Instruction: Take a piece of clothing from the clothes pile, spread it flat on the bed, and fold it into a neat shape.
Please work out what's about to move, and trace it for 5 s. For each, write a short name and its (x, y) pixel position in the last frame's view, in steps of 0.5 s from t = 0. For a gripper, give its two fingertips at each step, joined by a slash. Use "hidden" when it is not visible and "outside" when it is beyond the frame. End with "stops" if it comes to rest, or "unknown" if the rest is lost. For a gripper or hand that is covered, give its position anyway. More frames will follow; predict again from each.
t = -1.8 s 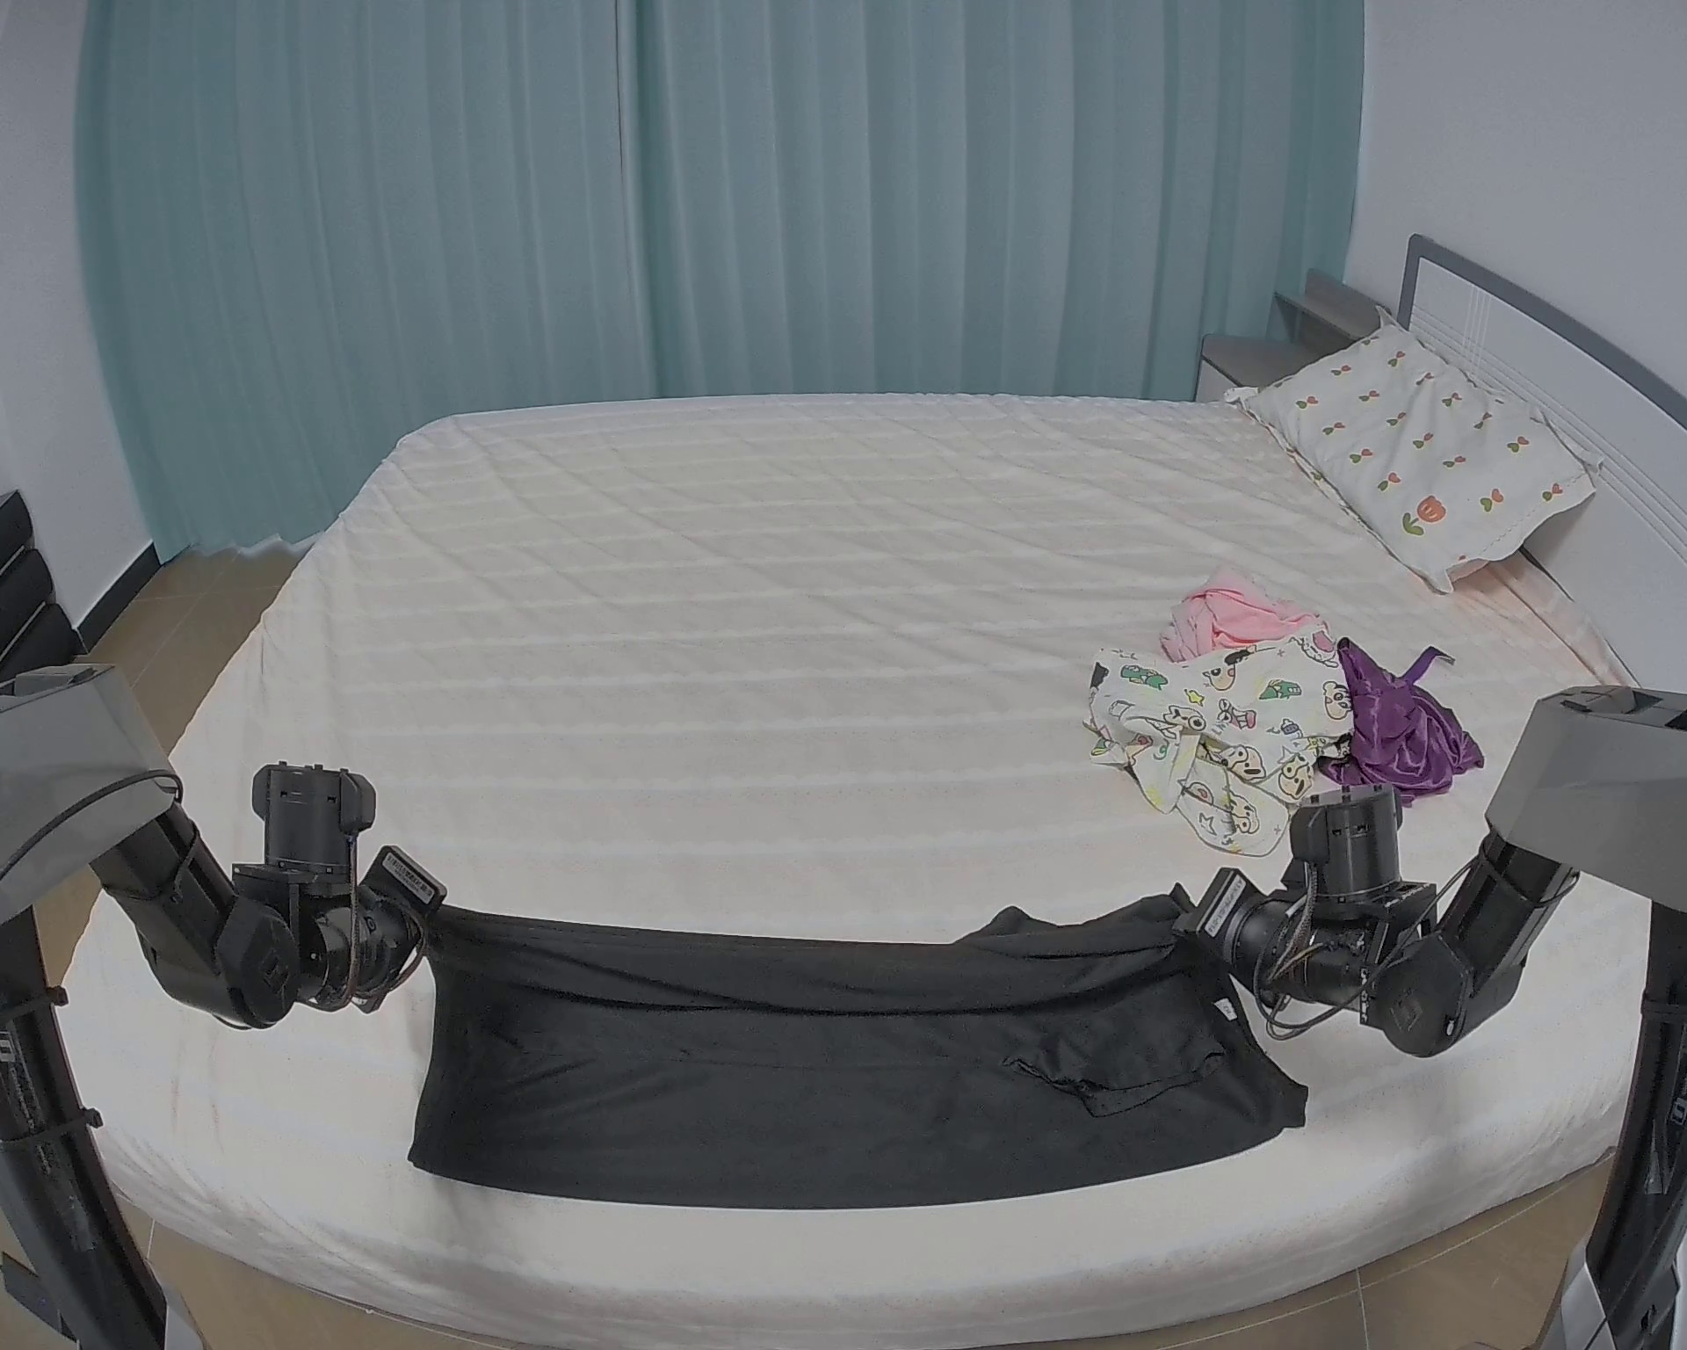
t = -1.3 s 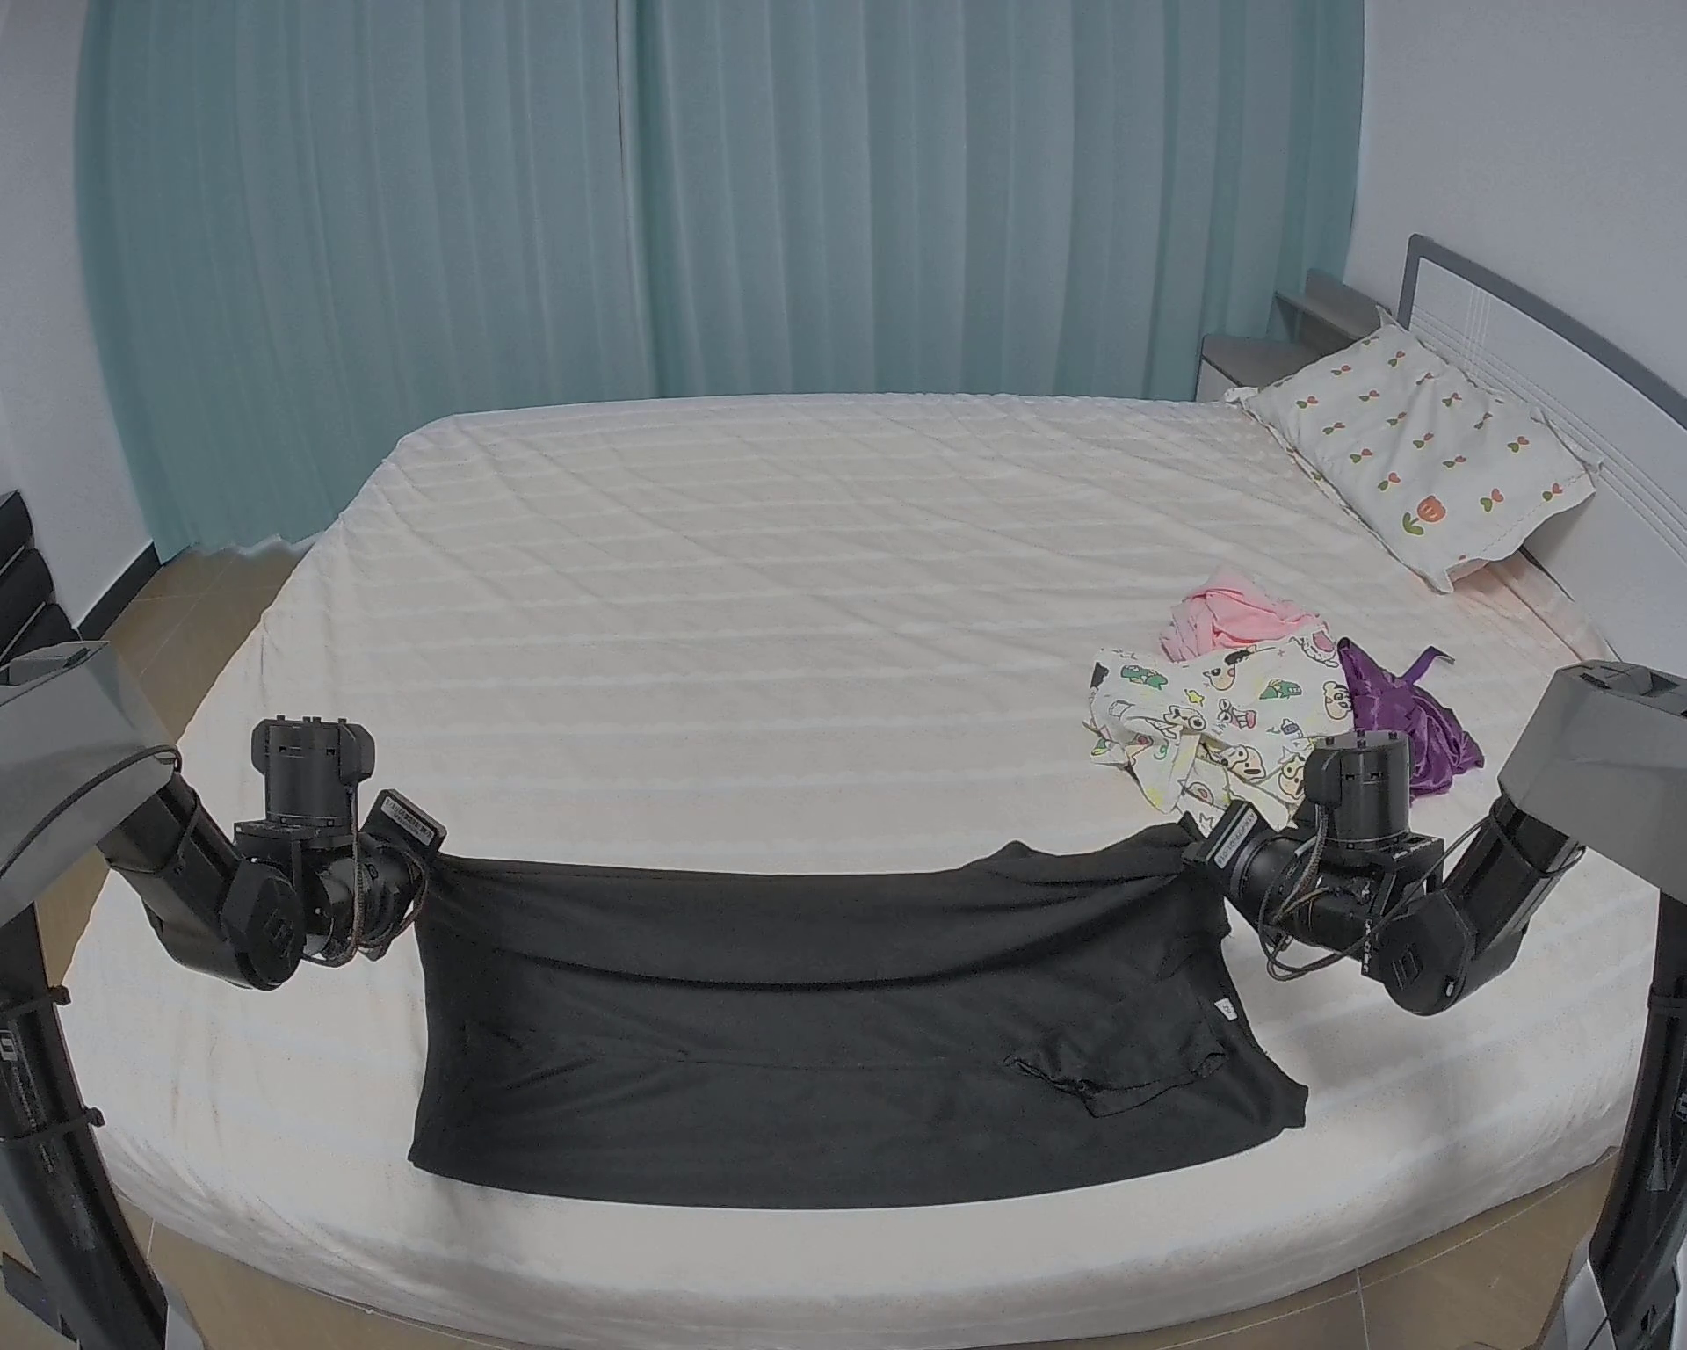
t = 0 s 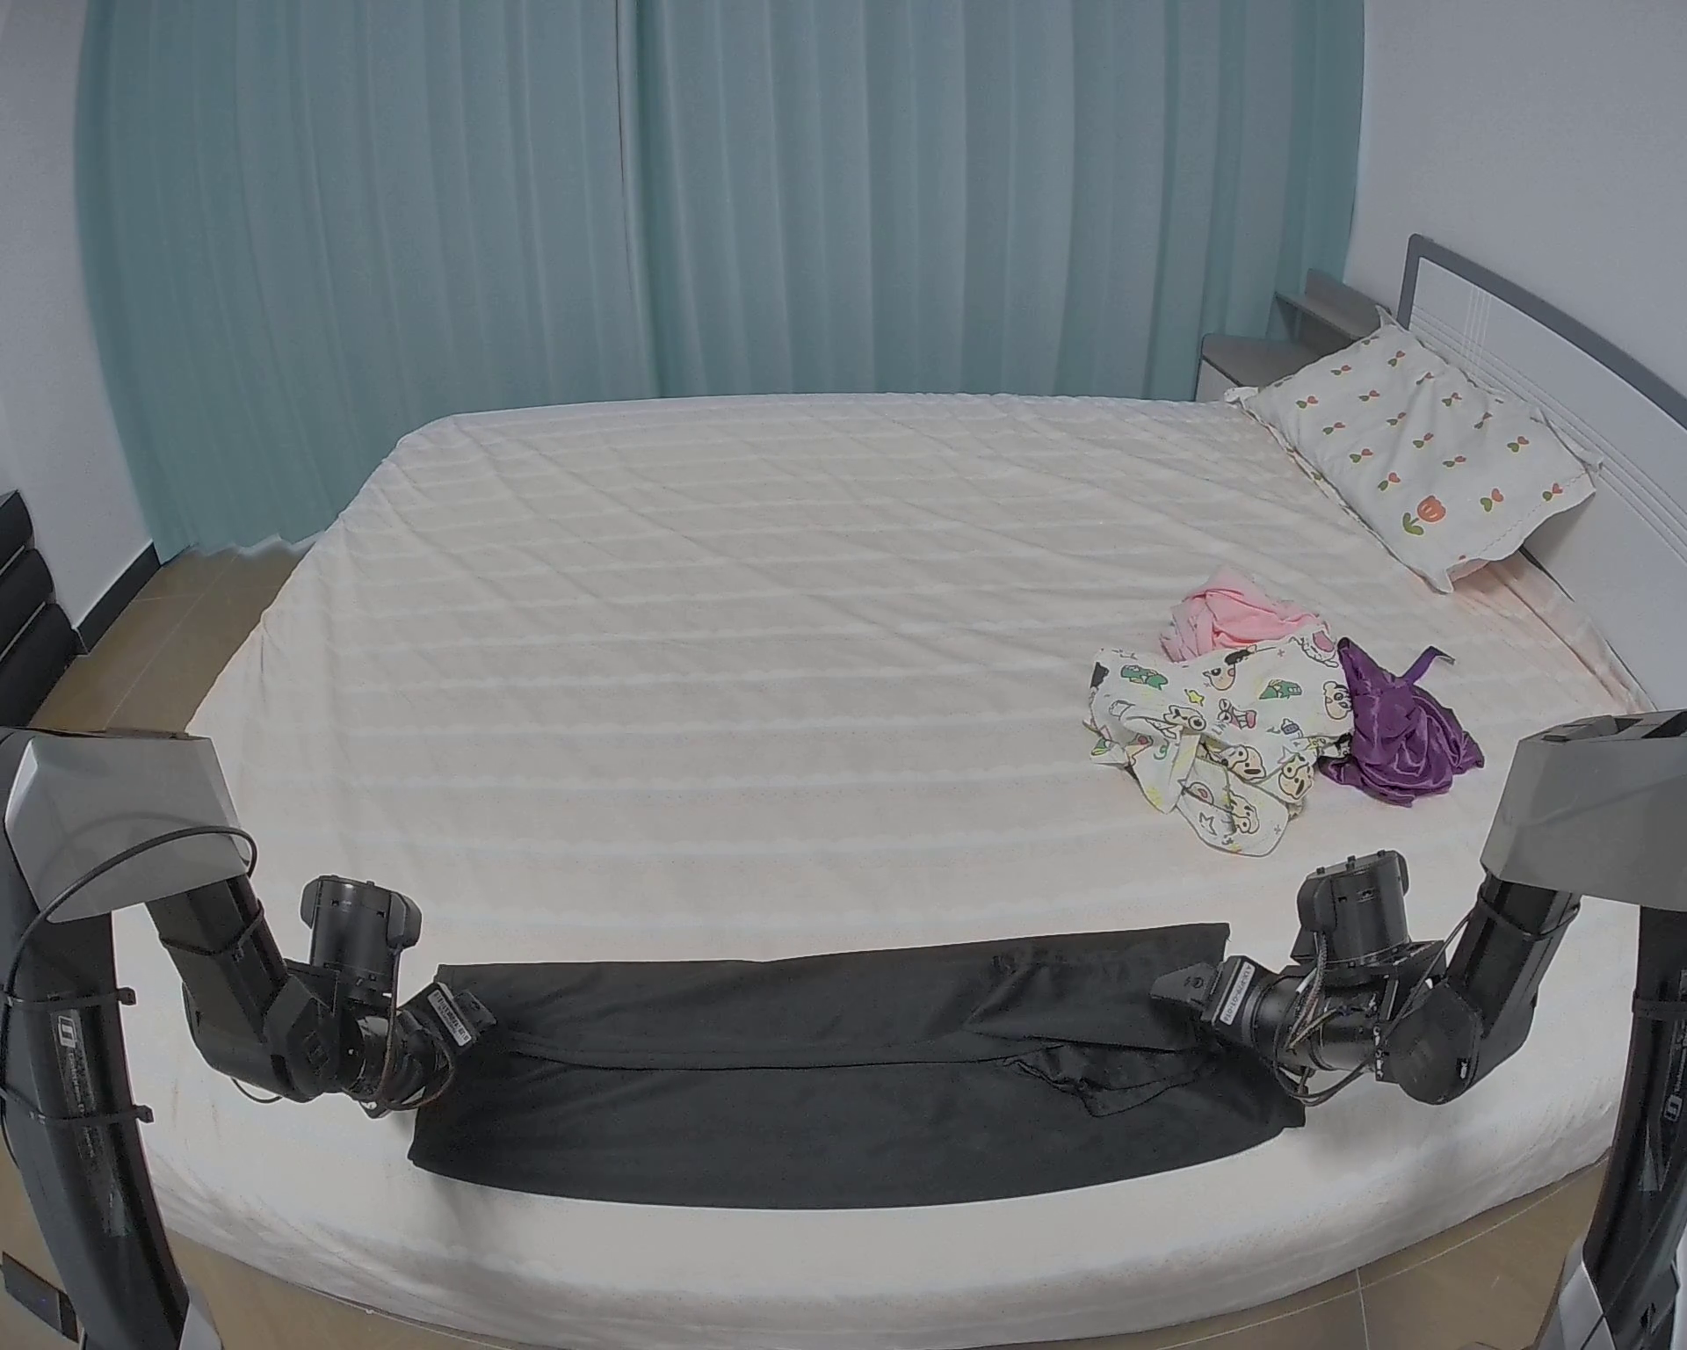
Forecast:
robot's left gripper: (407, 1081)/(486, 1022) (374, 1018)/(451, 943) (405, 1008)/(477, 926) (408, 1023)/(480, 941) (409, 1023)/(480, 941) (413, 1022)/(482, 940) (408, 1022)/(476, 940) (403, 1022)/(469, 940) (403, 1025)/(465, 940) (405, 1043)/(464, 956) (405, 1047)/(464, 959)
robot's right gripper: (1160, 986)/(1245, 1033) (1160, 914)/(1236, 976) (1128, 933)/(1198, 980) (1163, 939)/(1167, 942) (1150, 938)/(1184, 961) (1132, 918)/(1203, 973) (1157, 945)/(1161, 948) (1168, 909)/(1171, 913) (1143, 873)/(1204, 932) (988, 899)/(1077, 930) (972, 932)/(1066, 950)

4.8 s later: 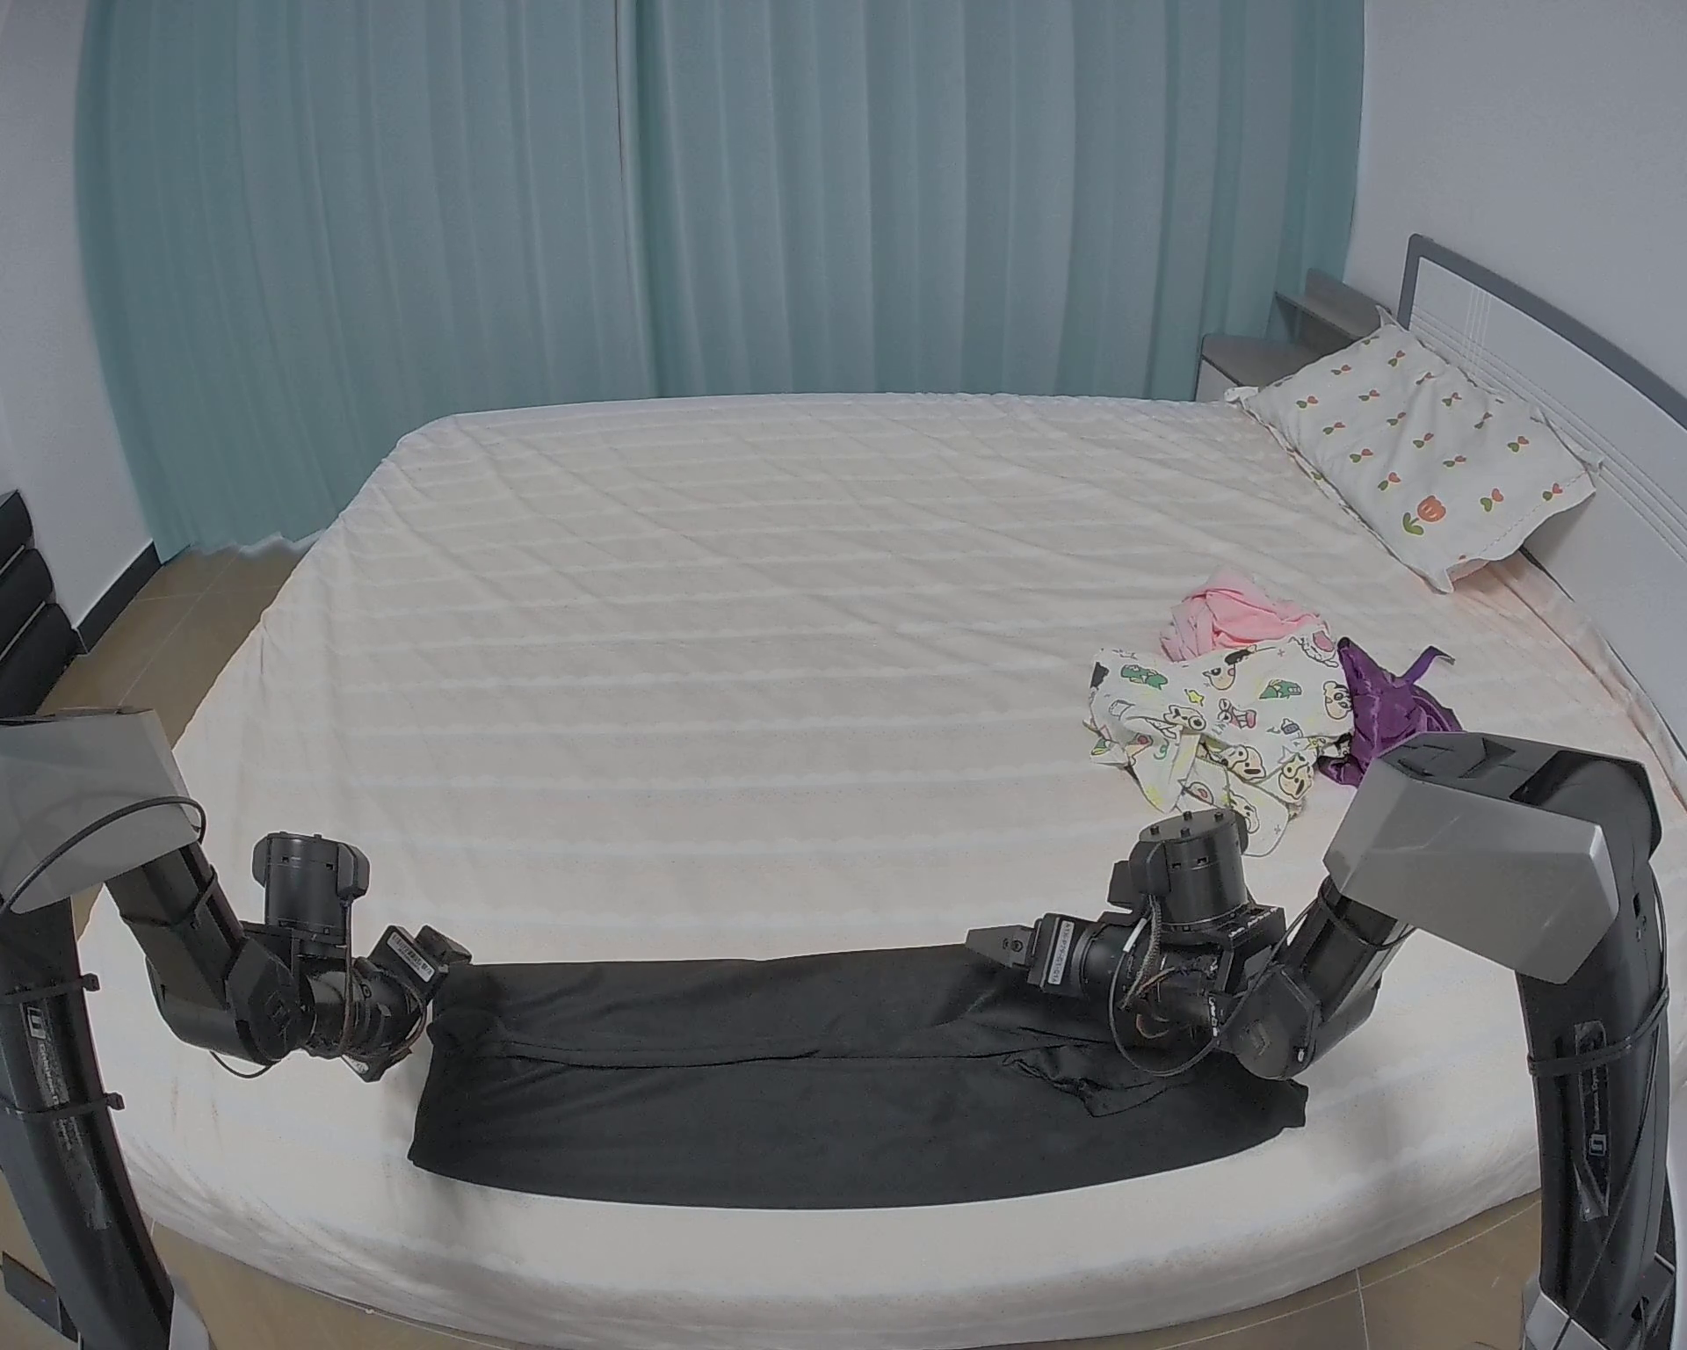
robot's left gripper: (405, 1046)/(464, 958) (405, 1047)/(464, 960) (405, 1049)/(465, 962) (406, 1049)/(466, 962) (406, 1049)/(466, 962) (398, 1025)/(471, 950) (432, 1004)/(521, 967) (434, 1036)/(527, 1008) (437, 1033)/(529, 1006) (460, 1048)/(516, 1038) (466, 1035)/(475, 1034)
robot's right gripper: (974, 934)/(1067, 954) (974, 919)/(1071, 930) (1012, 933)/(1018, 933) (988, 912)/(994, 911) (961, 869)/(1059, 883) (1117, 900)/(1192, 963) (1172, 955)/(1223, 1033) (1172, 1012)/(1226, 1085) stops

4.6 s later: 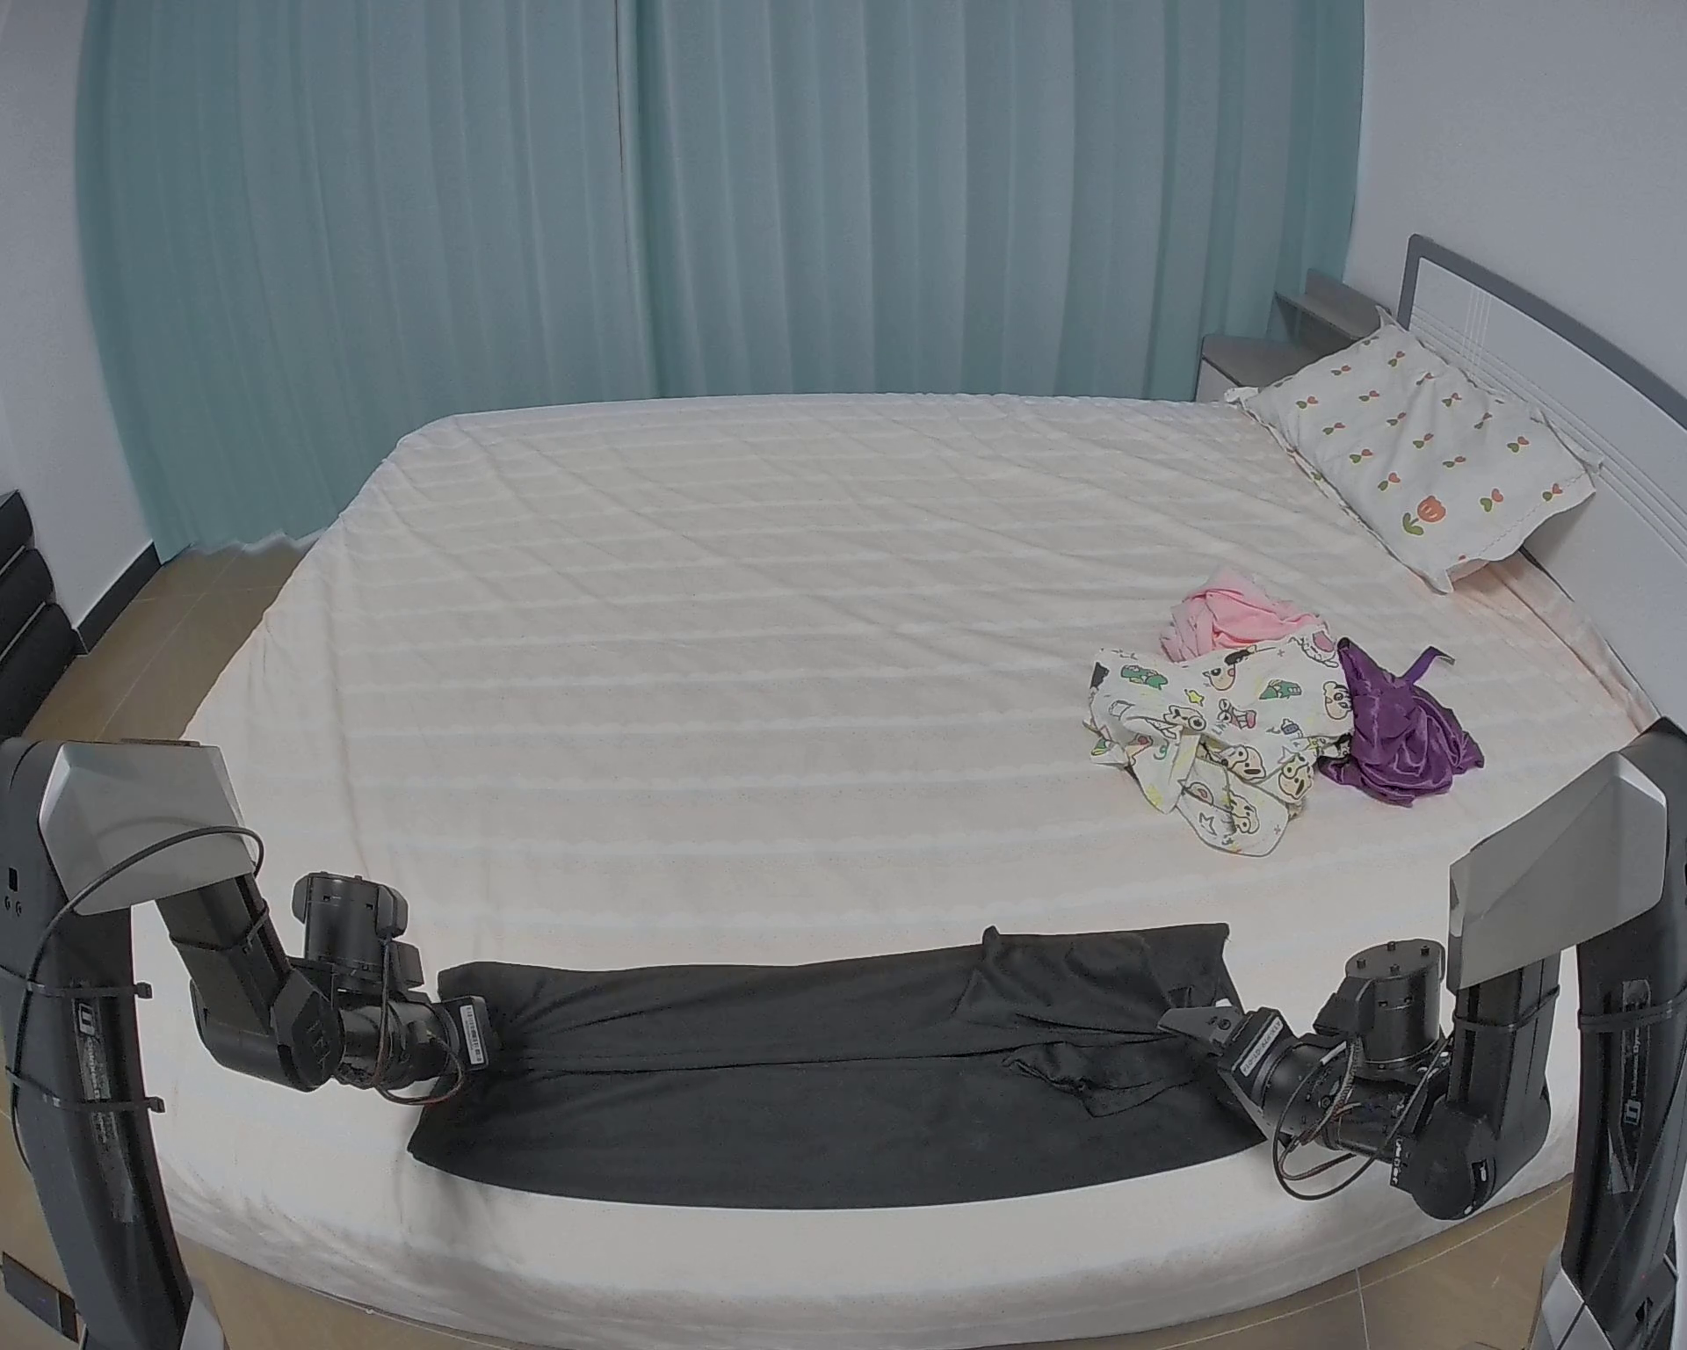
black shirt: (854, 1073) (834, 1076) (806, 1078) (773, 1079) (778, 1081) (817, 1081) (779, 1081) (722, 1081) (662, 1085) stops
robot's left gripper: (478, 1046)/(497, 1042) (455, 1030)/(464, 1028) (399, 1006)/(409, 1004) (354, 1009)/(363, 1006) (382, 1001)/(392, 997) (500, 1010)/(513, 1006) (570, 1001)/(584, 997) (658, 990)/(673, 987) (750, 994)/(764, 990) (725, 1007)/(838, 960) (688, 1010)/(811, 931)

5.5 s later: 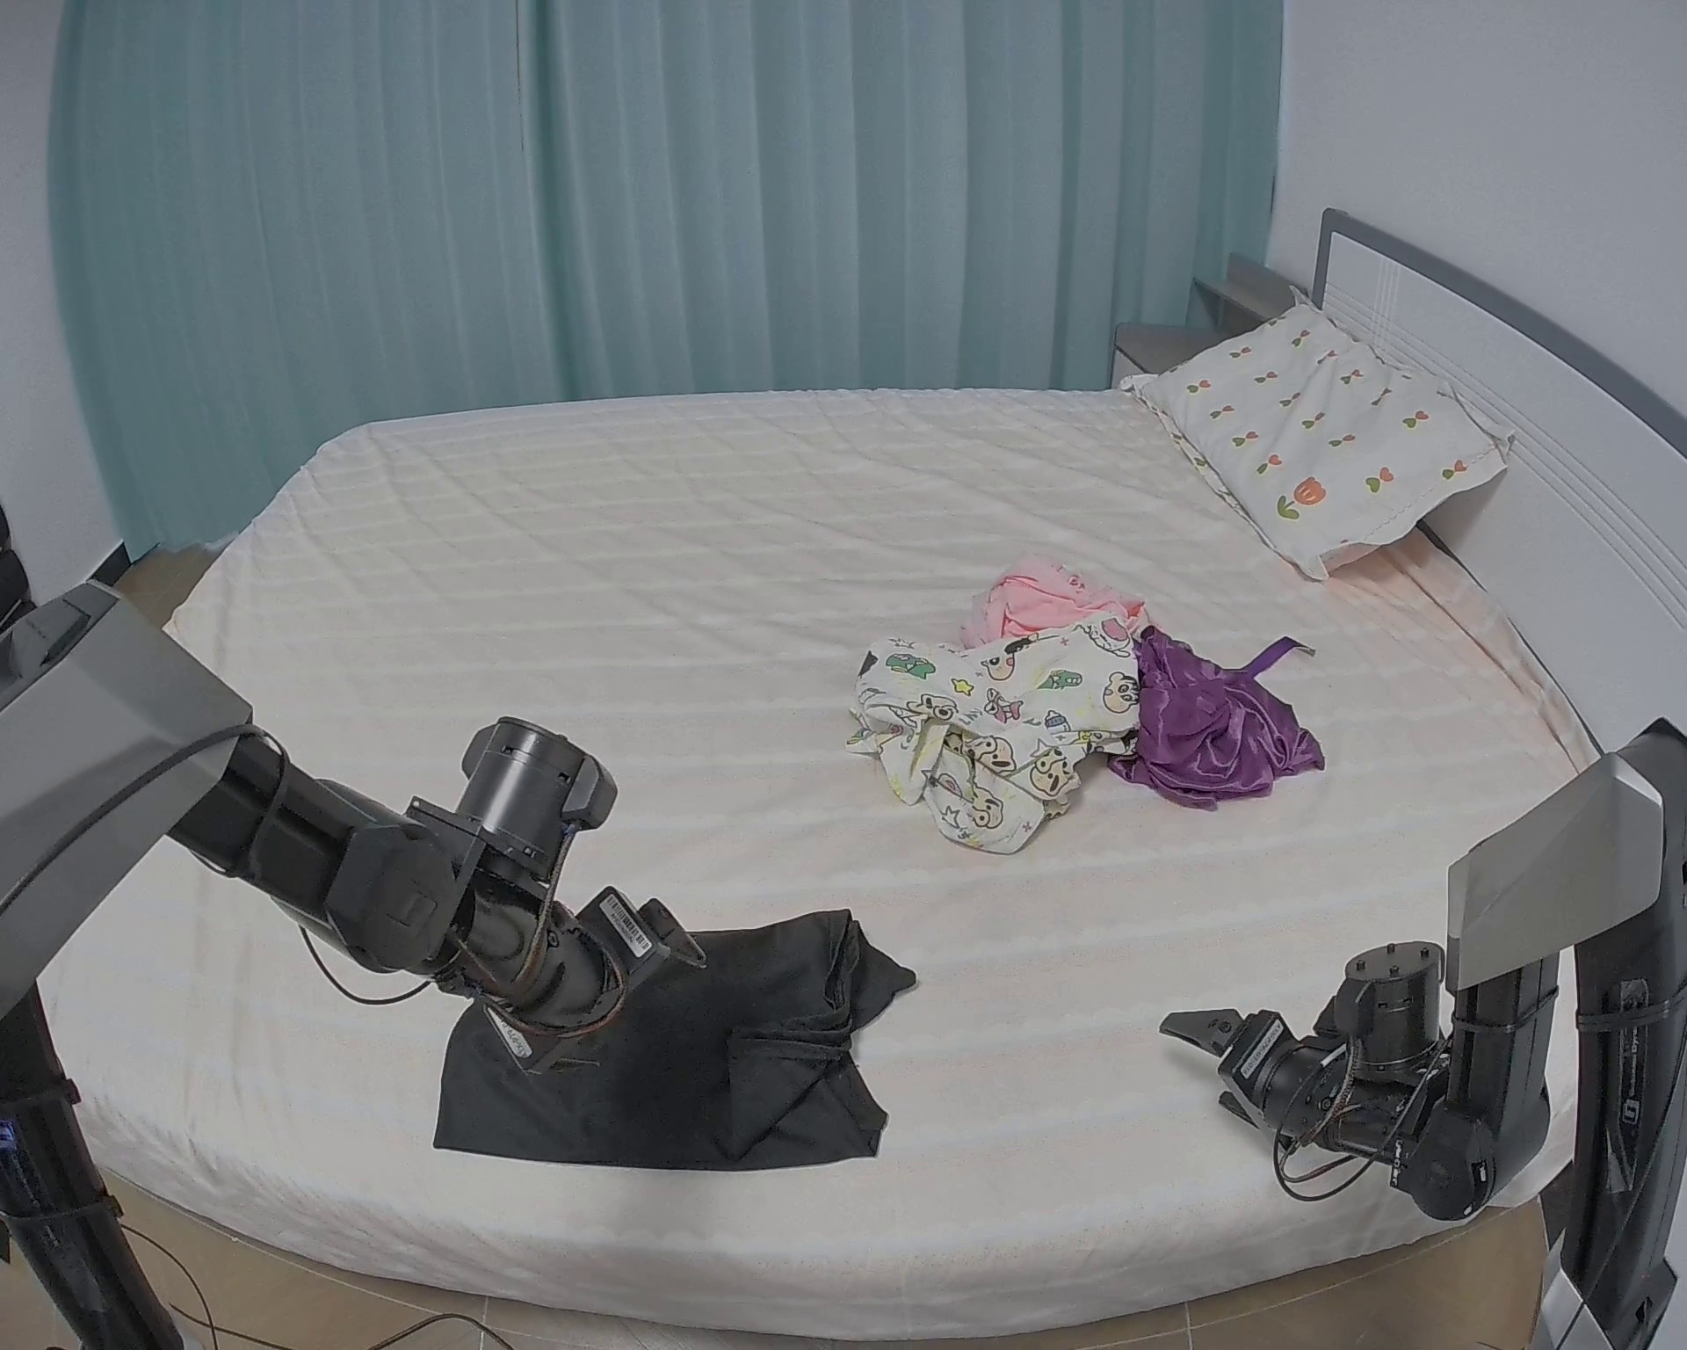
black shirt: (667, 1049) (693, 1047) (804, 1049) (907, 1056) (941, 1065) stops
robot's left gripper: (593, 1053)/(696, 961) (561, 1070)/(642, 963) (526, 1058)/(597, 948) (521, 1058)/(587, 946) (523, 1059)/(589, 950) (523, 1064)/(591, 956) stops
robot's right gripper: (1170, 1020)/(1225, 1093) (1169, 1019)/(1225, 1092) (1129, 1001)/(1202, 1059) (1071, 1013)/(1171, 1036) (1035, 1041)/(1153, 1033) (1135, 1074)/(1249, 1058) (1189, 1056)/(1292, 1052) (1103, 903)/(1184, 940) (1053, 888)/(1116, 932) (1118, 907)/(1122, 910) (1143, 907)/(1147, 910)

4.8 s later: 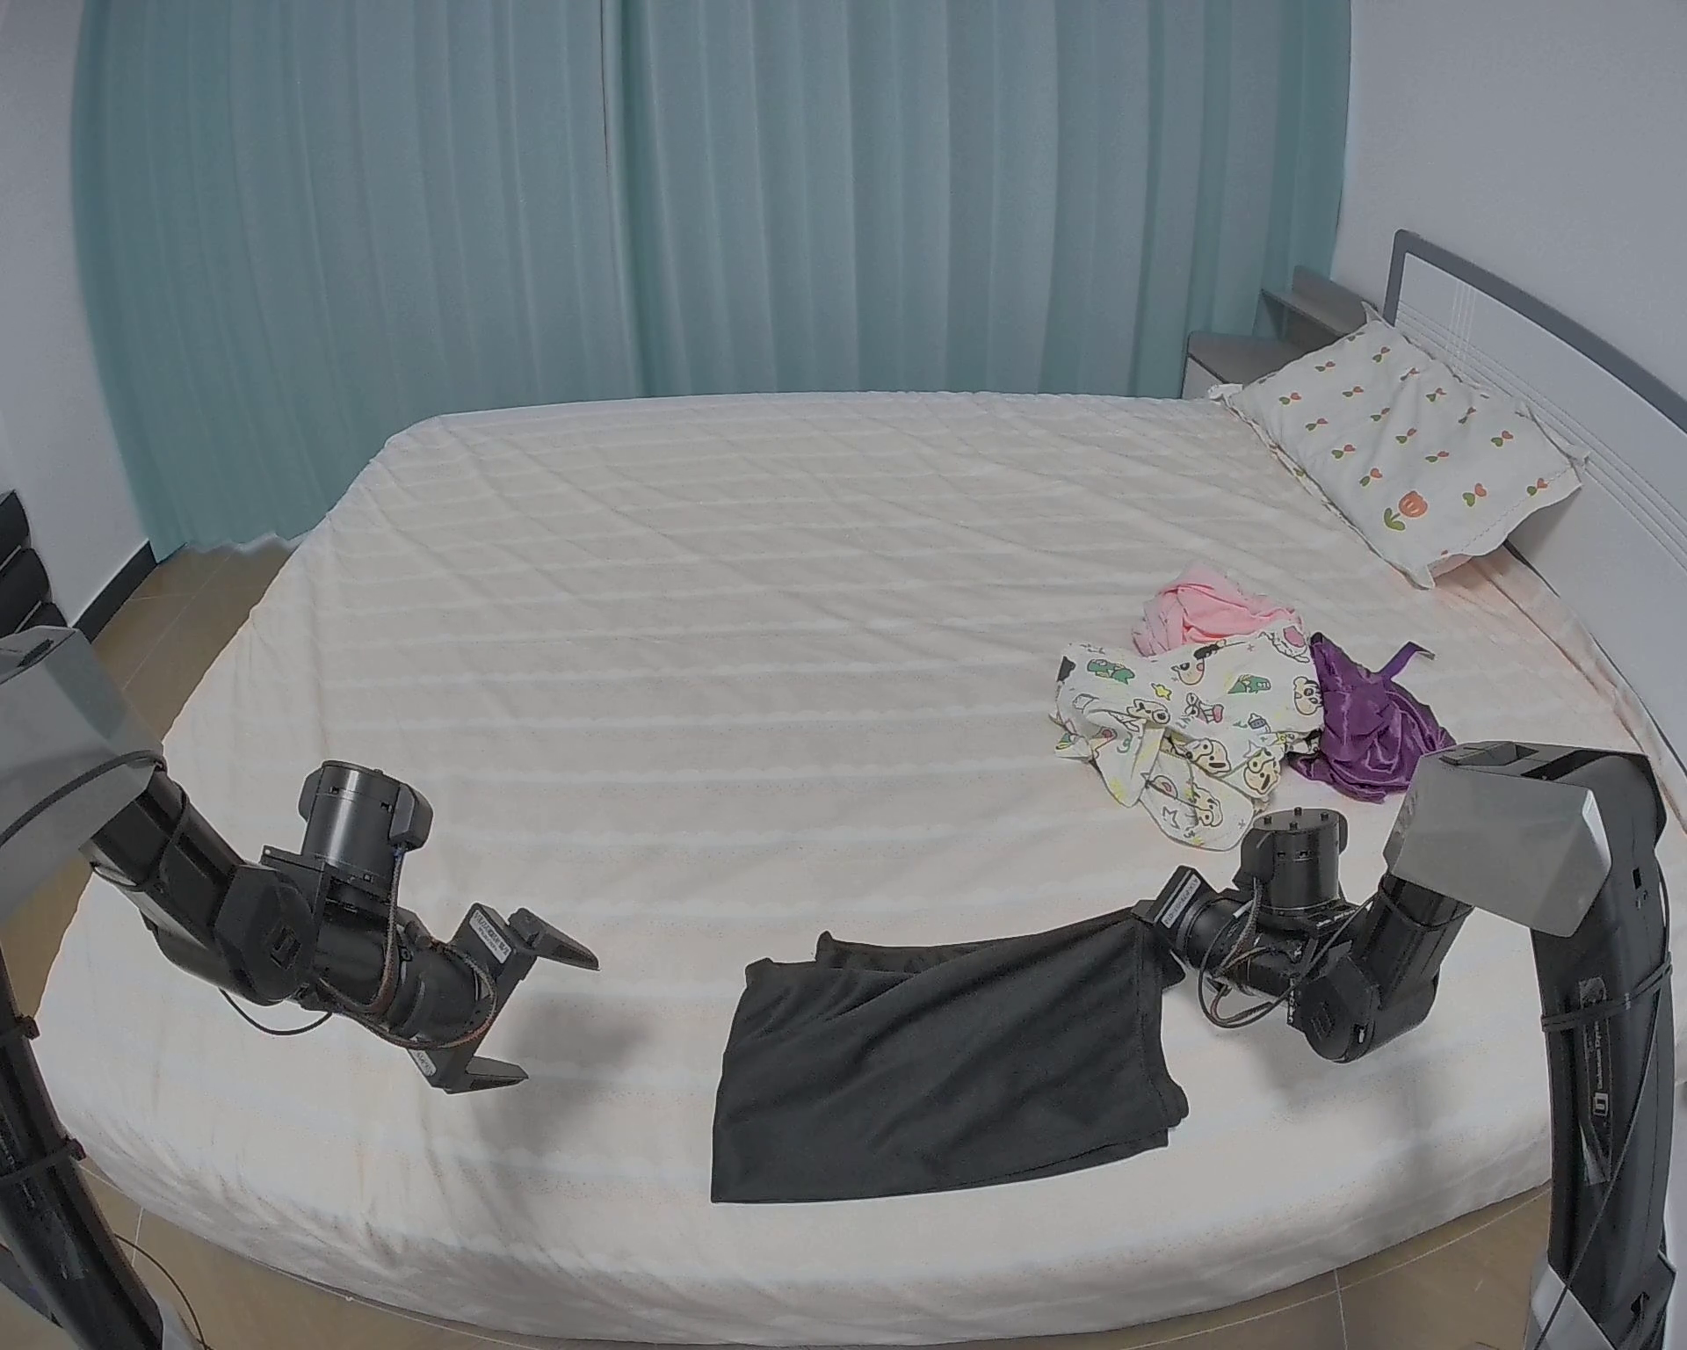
black shirt: (952, 1063) (952, 1063) (952, 1073) (954, 1116) (912, 1131) (838, 1142) (838, 1147) (835, 1145) (832, 1143) stops
robot's left gripper: (523, 1071)/(593, 964) (520, 1072)/(590, 967) (528, 1069)/(601, 966) (533, 1071)/(606, 969) (552, 1080)/(628, 978) (566, 1056)/(653, 966) (584, 1055)/(689, 1005) (613, 1080)/(711, 1041) (630, 1052)/(637, 1049) (611, 1031)/(617, 1026) (609, 1030)/(616, 1026)
robot's right gripper: (1139, 906)/(1142, 910) (1125, 884)/(1174, 936) (1124, 870)/(1185, 935) (1124, 872)/(1185, 937) (1123, 874)/(1184, 939) (1119, 877)/(1180, 941) (1113, 885)/(1176, 949) (1113, 885)/(1176, 949) (1114, 908)/(1182, 965) (1078, 1083)/(1162, 1094) (1015, 1213)/(1107, 1189)

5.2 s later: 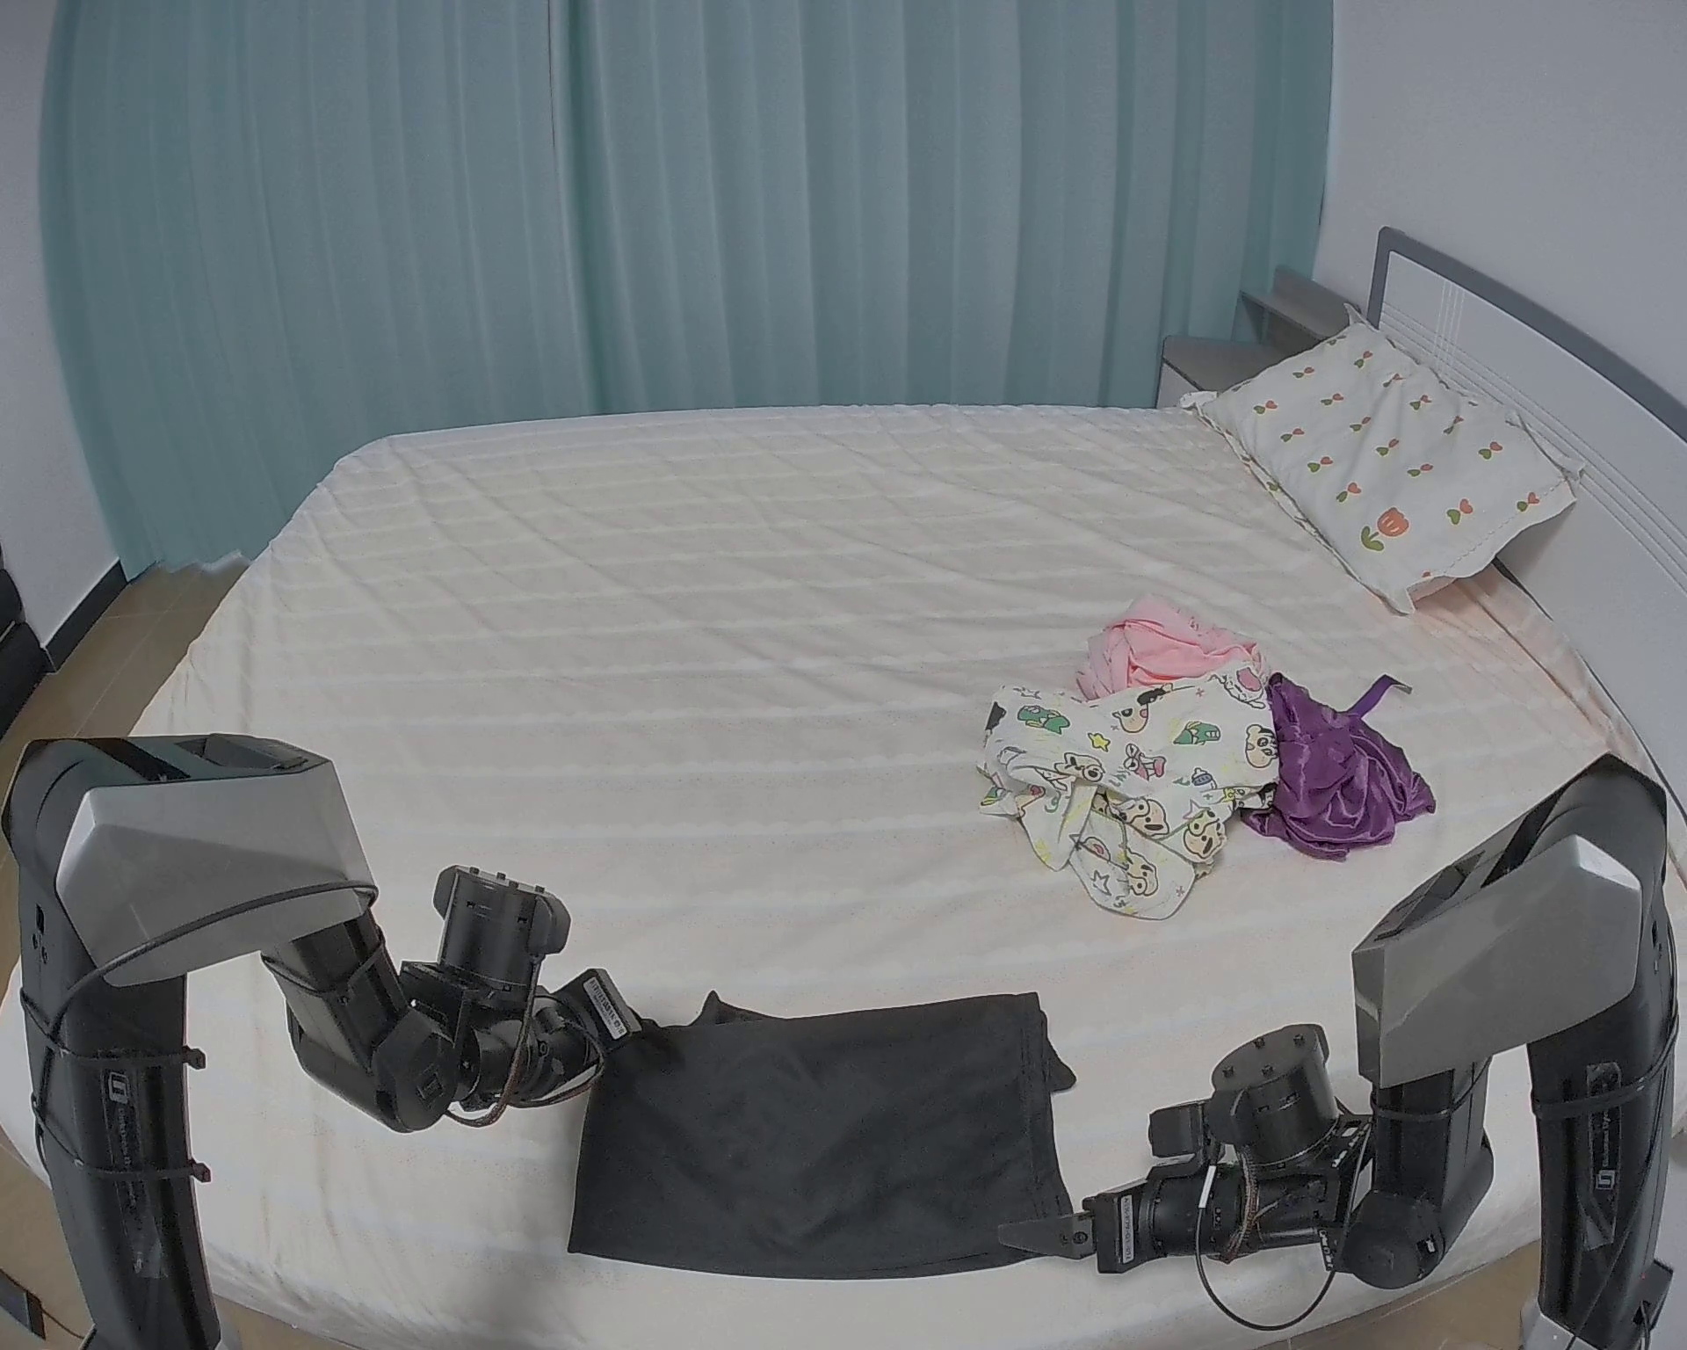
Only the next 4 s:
robot's left gripper: (609, 1030)/(616, 1026) (609, 1032)/(615, 1028) (605, 1040)/(617, 1031) (561, 1084)/(656, 1026) (558, 1093)/(657, 1051) (555, 1105)/(655, 1066) stops
robot's right gripper: (1004, 1225)/(1089, 1200) (1056, 1230)/(1062, 1228) (1081, 1247)/(1086, 1245) (1032, 1165)/(1125, 1148) (990, 993)/(1078, 1018) (1002, 990)/(1025, 999) (1040, 964)/(1045, 966) (1059, 952)/(1064, 955) (1021, 928)/(1101, 970)

